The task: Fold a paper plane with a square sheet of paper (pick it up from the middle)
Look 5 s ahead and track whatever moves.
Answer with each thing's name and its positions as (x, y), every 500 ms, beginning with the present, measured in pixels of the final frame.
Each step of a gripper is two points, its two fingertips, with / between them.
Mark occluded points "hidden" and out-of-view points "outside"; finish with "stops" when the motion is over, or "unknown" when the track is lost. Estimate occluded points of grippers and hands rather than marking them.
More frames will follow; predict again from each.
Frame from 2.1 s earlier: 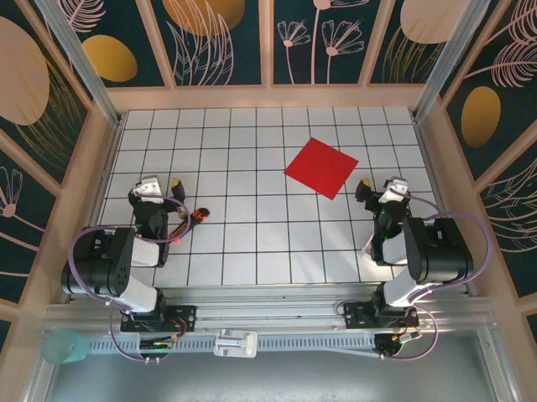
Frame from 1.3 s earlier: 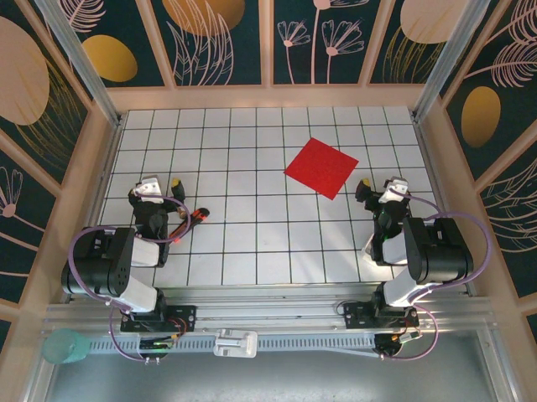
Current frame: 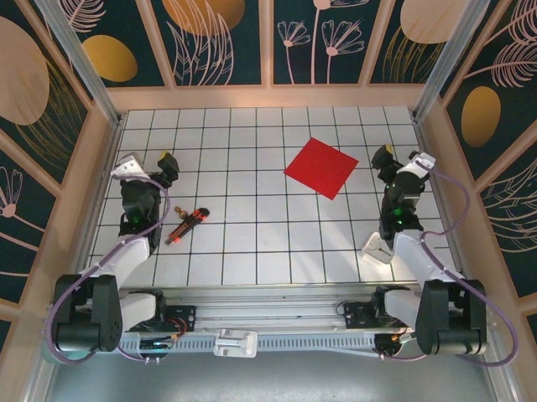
red square paper: (321, 168) (321, 168) (312, 175) (277, 202) (262, 214) (262, 214) (262, 214) (264, 214) (265, 214) (279, 204) (277, 217)
robot's left gripper: (138, 165)/(164, 153) (199, 171)/(224, 164) (200, 178)/(225, 171) (197, 184)/(222, 176) (233, 207)/(261, 207) (246, 208)/(272, 215) (248, 211)/(274, 219) (250, 211)/(273, 219) (254, 212)/(270, 218) (283, 209)/(287, 208) (273, 220)/(276, 218)
robot's right gripper: (389, 148)/(414, 162) (318, 166)/(330, 170) (307, 174)/(315, 177) (263, 210)/(272, 212) (304, 172)/(324, 181) (323, 180)/(348, 189) (325, 184)/(349, 194) (325, 185)/(348, 195) (324, 185)/(347, 195) (325, 185)/(348, 195) (302, 203)/(316, 207)

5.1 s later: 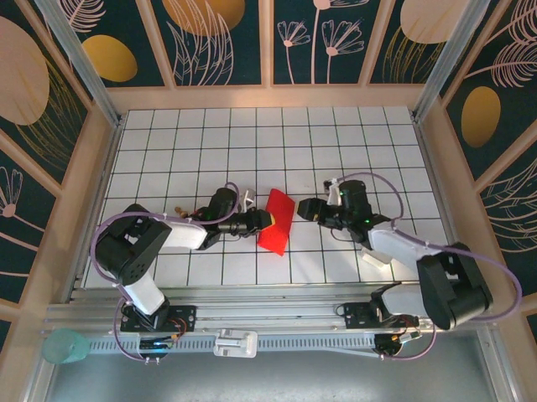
red square paper: (275, 221) (272, 226) (271, 227) (268, 227) stops
robot's left gripper: (271, 223)/(274, 221) (266, 230)/(271, 227) (264, 230)/(275, 227) (257, 227)/(273, 224) (254, 226)/(269, 224) (254, 226)/(263, 225) (254, 226)/(265, 225) stops
robot's right gripper: (297, 208)/(309, 213) (283, 217)/(289, 219) (282, 216)/(285, 218) (280, 217)/(283, 218) (278, 216)/(280, 217) (278, 212)/(283, 214) (291, 206)/(296, 208) (293, 209)/(299, 212) stops

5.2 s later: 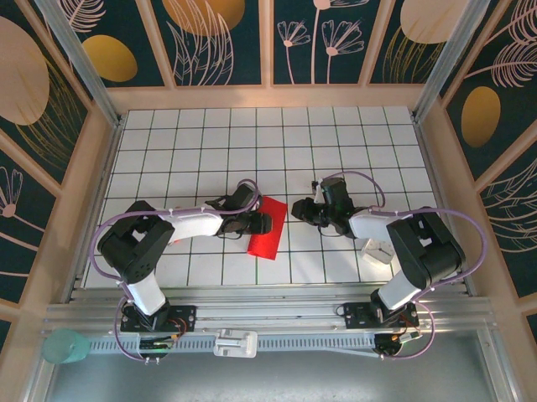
robot's left gripper: (254, 227)/(267, 227) (254, 227)/(267, 227) (254, 227)/(267, 227) (253, 227)/(267, 227) (253, 227)/(267, 227) (253, 226)/(267, 226) (253, 225)/(270, 225) (247, 217)/(261, 217) (261, 222)/(264, 222) (257, 225)/(260, 225) (261, 213)/(262, 212)
robot's right gripper: (292, 211)/(296, 212) (292, 211)/(295, 212) (284, 220)/(284, 220) (280, 226)/(280, 226) stops

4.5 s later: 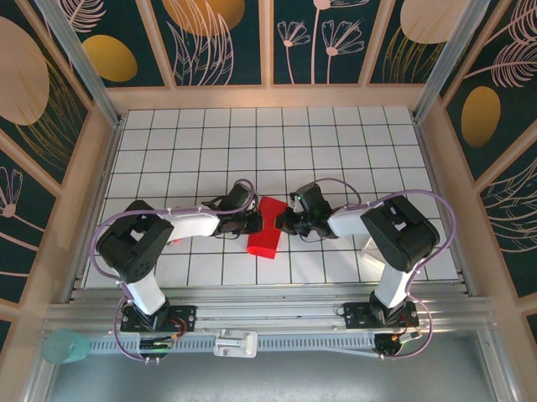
robot's left gripper: (257, 225)/(260, 225) (260, 213)/(262, 213) (265, 202)/(267, 202) (260, 200)/(262, 200) (258, 209)/(260, 208) (253, 213)/(255, 212) (254, 218)/(256, 218) (257, 229)/(258, 228) (249, 231)/(252, 230) (248, 242)/(251, 242) (249, 245)/(251, 245)

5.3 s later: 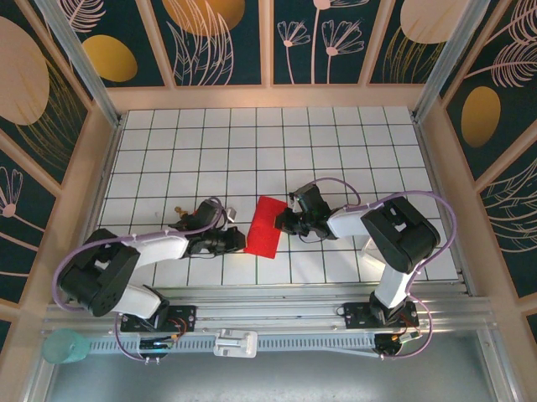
robot's left gripper: (244, 245)/(246, 244) (253, 236)/(254, 236) (251, 237)/(251, 237) (251, 238)/(251, 237) (250, 238)/(251, 237) (250, 239)/(250, 239) (250, 239)/(250, 239) (250, 237)/(251, 237) (250, 235)/(251, 235) stops
robot's right gripper: (277, 225)/(277, 225) (277, 225)/(277, 225) (277, 225)/(277, 225) (266, 211)/(267, 211) (248, 225)/(248, 225) (255, 215)/(255, 215) (256, 206)/(256, 206) (257, 199)/(257, 199) (264, 184)/(264, 184) (266, 188)/(266, 188) (257, 204)/(257, 204)

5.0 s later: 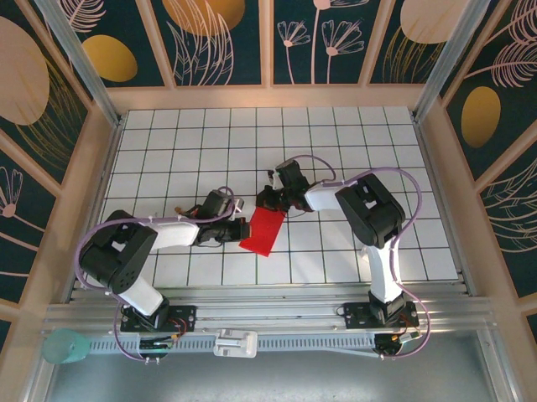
robot's left gripper: (248, 233)/(248, 233) (253, 217)/(253, 217) (254, 221)/(255, 221) (248, 235)/(248, 235) (244, 244)/(245, 244) (243, 237)/(247, 235) (245, 231)/(250, 229) (250, 245)/(255, 244) (255, 234)/(261, 232) (247, 230)/(254, 228) (255, 228)/(260, 226)
robot's right gripper: (257, 204)/(257, 204) (257, 204)/(257, 204) (257, 204)/(257, 204) (257, 204)/(257, 204) (257, 204)/(257, 204) (258, 208)/(258, 208) (281, 201)/(282, 201) (279, 212)/(280, 212) (277, 199)/(281, 199) (288, 208)/(293, 208) (288, 218)/(295, 219)

